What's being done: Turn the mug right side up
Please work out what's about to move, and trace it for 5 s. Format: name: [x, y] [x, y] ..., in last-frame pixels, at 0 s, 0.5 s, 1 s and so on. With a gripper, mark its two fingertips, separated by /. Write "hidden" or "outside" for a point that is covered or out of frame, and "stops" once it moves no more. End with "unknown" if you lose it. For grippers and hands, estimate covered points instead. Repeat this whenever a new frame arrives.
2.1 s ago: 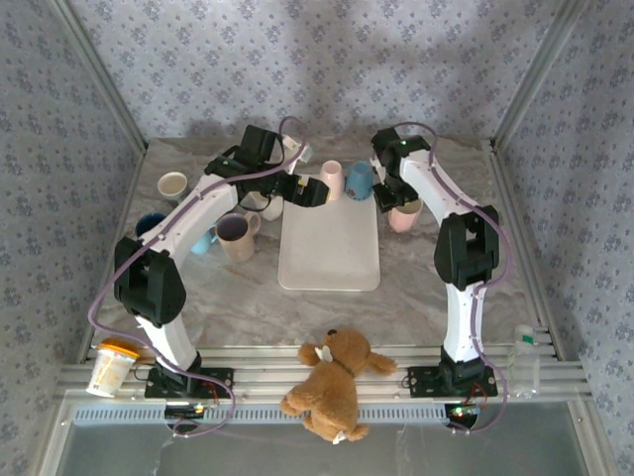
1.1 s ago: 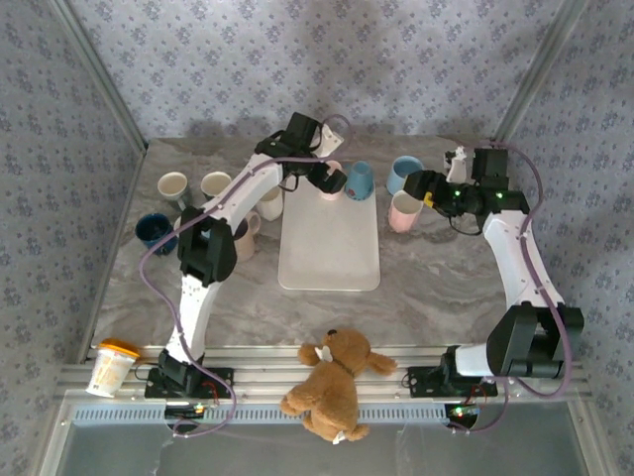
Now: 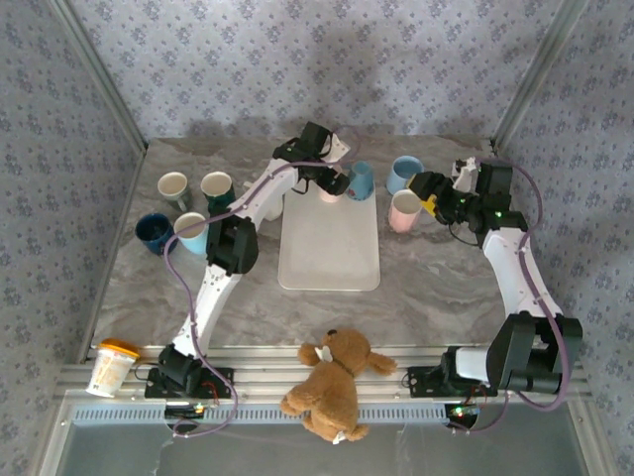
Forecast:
light pink mug: [331, 182] [331, 184] [325, 190] [333, 185] [340, 189] [339, 194] [341, 195] [347, 195] [348, 195] [369, 191] [396, 186]
robot's left gripper: [324, 170]/[343, 185] [327, 174]/[342, 186] [319, 178]/[335, 189] [322, 167]/[340, 171] [326, 179]/[342, 174] [326, 185]/[341, 178] [330, 188]/[344, 180] [339, 188]/[351, 180] [340, 188]/[354, 178] [320, 177]/[336, 166] [296, 180]/[318, 180]
robot's right gripper: [408, 184]/[421, 200] [409, 185]/[421, 202] [408, 192]/[420, 208] [402, 195]/[413, 202] [379, 224]/[395, 209] [369, 225]/[383, 202] [362, 212]/[374, 193] [359, 195]/[366, 186] [362, 189]/[365, 186] [371, 194]/[374, 192] [408, 194]/[411, 193]

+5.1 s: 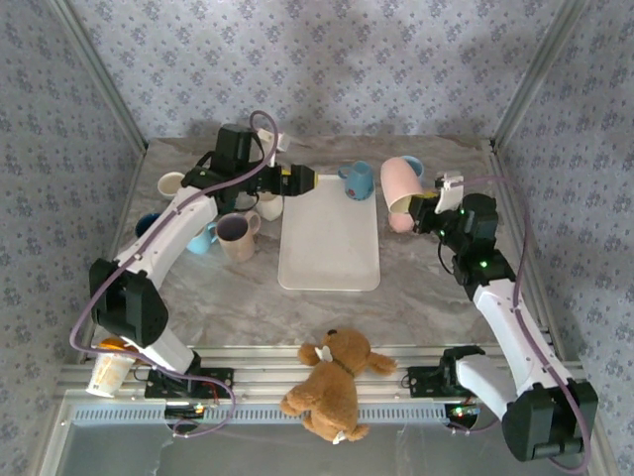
light pink mug: [401, 184] [426, 197] [450, 210] [456, 211] [447, 207] [441, 208] [438, 211] stops
robot's left gripper: [294, 178]/[317, 180] [300, 183]/[323, 196] [312, 188]/[333, 204] [315, 182]/[336, 200] [319, 184]/[339, 203] [320, 185]/[340, 204] [319, 191]/[338, 210] [320, 191]/[338, 209] [319, 189]/[338, 209] [324, 180]/[347, 197] [341, 168]/[368, 180]
robot's right gripper: [412, 195]/[414, 195] [439, 204]/[441, 205] [462, 224]/[463, 227] [457, 222]/[458, 225] [447, 218]/[448, 221] [444, 217]/[445, 220] [439, 225]/[441, 228] [437, 223]/[441, 230] [442, 208]/[452, 227] [449, 193]/[472, 218] [446, 195]/[471, 217]

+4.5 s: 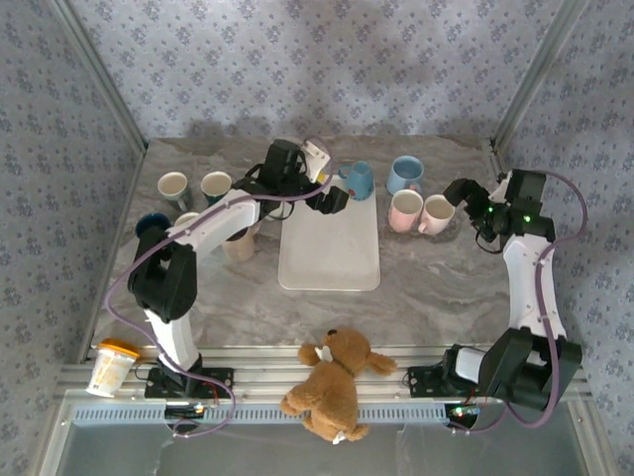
blue mug with red flower: [359, 180] [359, 180] [359, 180] [359, 180] [357, 185] [356, 191] [343, 186] [331, 180] [328, 177] [326, 176] [325, 172]
robot's left gripper: [324, 180]/[347, 196] [341, 168]/[368, 180] [345, 170]/[371, 181] [348, 175]/[371, 185] [354, 176]/[370, 184] [348, 184]/[364, 193] [340, 176]/[358, 181] [316, 181]/[332, 177] [310, 174]/[324, 164] [315, 175]/[327, 162] [314, 172]/[323, 157]
robot's right gripper: [449, 193]/[472, 218] [446, 195]/[471, 217] [436, 196]/[458, 221] [432, 197]/[455, 221] [430, 198]/[455, 221] [429, 200]/[452, 219] [409, 195]/[423, 209] [379, 198]/[388, 210] [356, 187]/[362, 196] [346, 173]/[349, 179] [341, 167]/[342, 170]

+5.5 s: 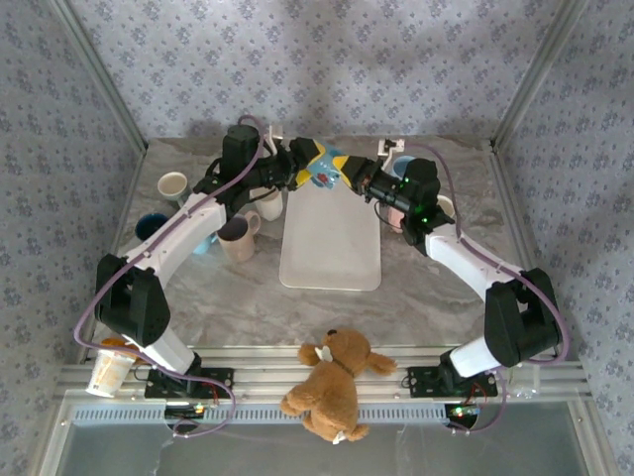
blue mug with red flower: [324, 168] [326, 176] [343, 194] [370, 218] [398, 243] [421, 261] [424, 257] [419, 250] [413, 248] [410, 246] [408, 244]
robot's left gripper: [315, 170]/[323, 154] [297, 174]/[316, 157] [283, 176]/[306, 168] [285, 183]/[310, 178] [292, 186]/[318, 184] [296, 186]/[322, 186] [299, 193]/[326, 193] [300, 191]/[327, 191] [300, 191]/[327, 191] [297, 191]/[325, 192] [273, 189]/[304, 197]
robot's right gripper: [335, 163]/[335, 164] [334, 171]/[335, 171] [349, 191]/[350, 191] [377, 215]/[378, 216] [399, 242]/[400, 243] [412, 245]/[413, 246] [412, 243]/[413, 244] [405, 240]/[408, 241] [399, 233]/[409, 237] [403, 220]/[419, 226] [425, 205]/[455, 215]

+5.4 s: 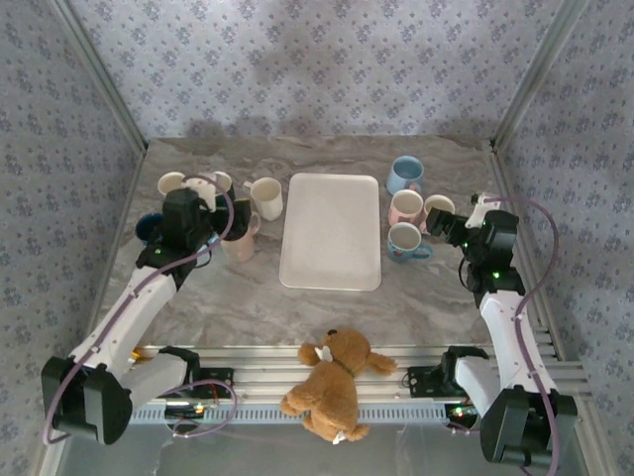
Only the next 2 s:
robot's left gripper: [208, 199]/[245, 201] [169, 225]/[205, 220] [171, 223]/[206, 218] [173, 217]/[208, 213] [176, 214]/[210, 211]
robot's right gripper: [435, 210]/[469, 217] [442, 203]/[478, 208] [431, 210]/[466, 213] [428, 211]/[463, 213] [423, 217]/[457, 218]

